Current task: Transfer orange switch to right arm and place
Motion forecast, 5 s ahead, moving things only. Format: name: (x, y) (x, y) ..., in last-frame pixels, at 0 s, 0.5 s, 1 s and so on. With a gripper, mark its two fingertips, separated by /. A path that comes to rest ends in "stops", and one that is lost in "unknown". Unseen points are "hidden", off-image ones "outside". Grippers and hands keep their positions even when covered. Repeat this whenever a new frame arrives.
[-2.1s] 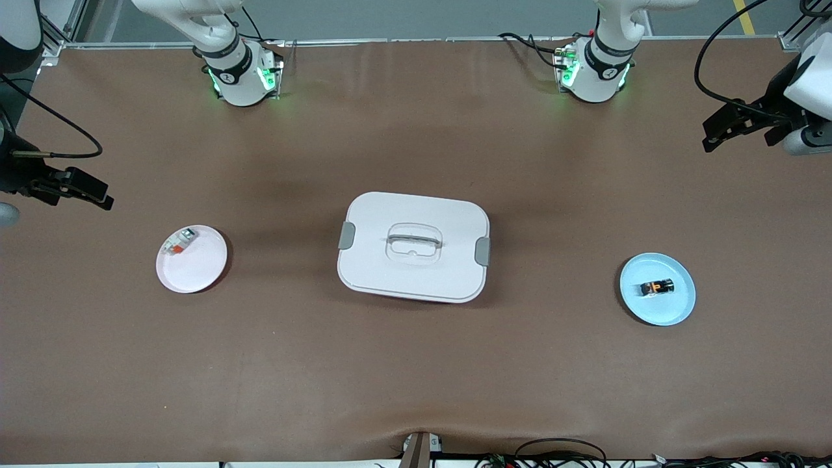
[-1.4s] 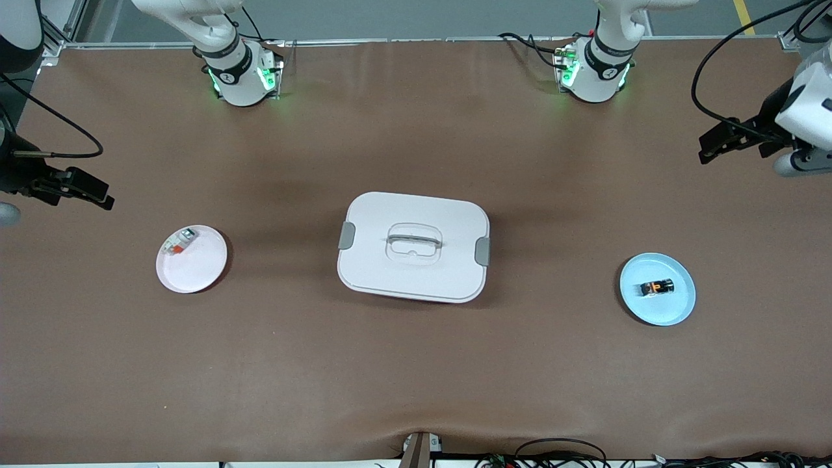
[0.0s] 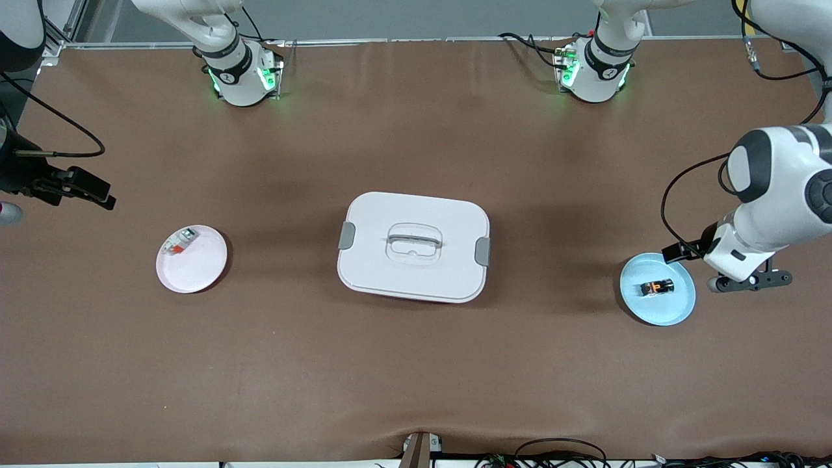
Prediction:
orange and black switch: (658, 287) (658, 287) (658, 287) (658, 287) (658, 287) (656, 287) (654, 281) (622, 264) (568, 242) (514, 220) (475, 207)
robot's left gripper: (669, 259)/(710, 254) (659, 285)/(697, 281) (651, 292)/(687, 289) (643, 293)/(678, 290) (640, 291)/(673, 290) (643, 291)/(670, 290) (649, 289)/(677, 286) (630, 278)/(658, 270) (579, 265)/(602, 248) (507, 234)/(524, 208) (465, 209)/(480, 179)
robot's right gripper: (62, 201)/(112, 205) (62, 201)/(112, 205) (62, 201)/(112, 205) (65, 201)/(115, 205) (63, 201)/(113, 205) (64, 201)/(114, 204) (73, 202)/(124, 203) (141, 182)/(194, 180) (244, 160)/(294, 157) (331, 163)/(374, 163) (371, 162)/(407, 164)

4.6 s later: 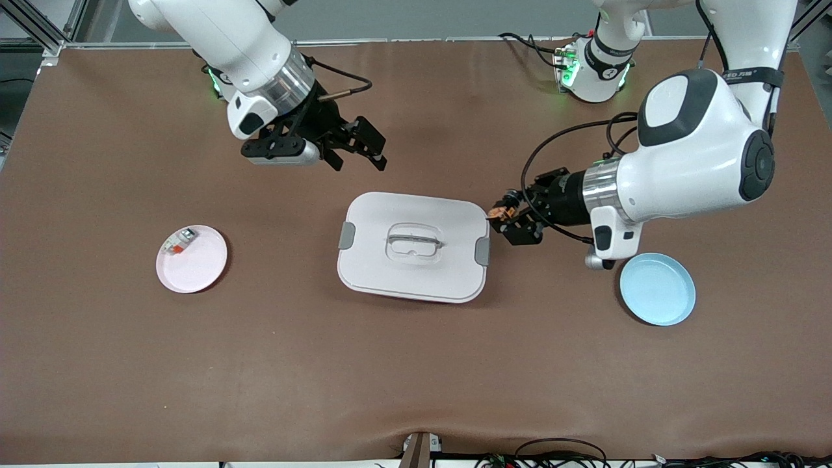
orange and black switch: (501, 214) (467, 205) (434, 196) (428, 198) (422, 199) (421, 199) (420, 200) (419, 200) (392, 193) (322, 190) (235, 193)
robot's left gripper: (495, 226)/(511, 199) (453, 205)/(468, 175) (430, 208)/(443, 177) (421, 210)/(433, 178) (420, 210)/(433, 179) (419, 210)/(432, 179) (419, 211)/(432, 180) (422, 218)/(438, 176) (460, 239)/(473, 196) (528, 257)/(546, 222) (585, 259)/(623, 237)
robot's right gripper: (344, 167)/(384, 167) (378, 158)/(413, 161) (400, 172)/(435, 177) (413, 183)/(450, 187) (404, 193)/(441, 196) (418, 197)/(437, 198) (420, 198)/(437, 199) (421, 200)/(438, 200) (398, 189)/(416, 190) (316, 184)/(336, 180) (223, 189)/(244, 180)

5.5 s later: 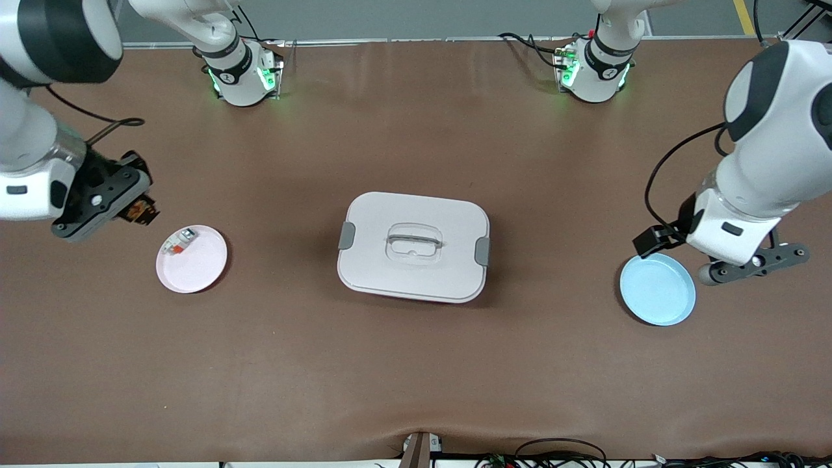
orange and black switch: (142, 211) (139, 238) (140, 261) (161, 257) (178, 255) (188, 256) (193, 257) stops
robot's left gripper: (643, 253)/(692, 240) (670, 243)/(721, 230) (706, 218)/(761, 209) (709, 187)/(764, 178) (705, 183)/(759, 174) (703, 183)/(757, 175) (701, 183)/(754, 175) stops
robot's right gripper: (131, 217)/(149, 201) (113, 263)/(127, 246) (134, 272)/(144, 255) (159, 265)/(166, 250) (174, 259)/(179, 244) (183, 262)/(187, 247) (190, 266)/(194, 252) (192, 267)/(196, 253) (190, 272)/(196, 248) (179, 269)/(197, 238) (169, 258)/(204, 247)

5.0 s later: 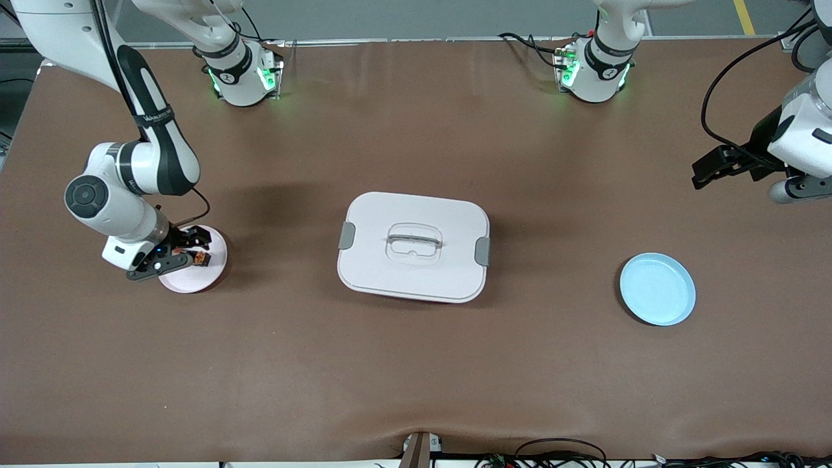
robot's left gripper: (697, 185)/(750, 177) (696, 184)/(749, 177) (690, 182)/(744, 177) (691, 182)/(745, 176) (691, 182)/(746, 176) (688, 181)/(743, 176) (691, 181)/(746, 176) (692, 181)/(748, 176) (693, 180)/(748, 175) (694, 165)/(751, 160) (695, 152)/(753, 147)
robot's right gripper: (169, 258)/(204, 247) (157, 255)/(194, 254) (118, 252)/(162, 251) (70, 217)/(121, 217) (48, 193)/(103, 193) (44, 169)/(98, 169) stops

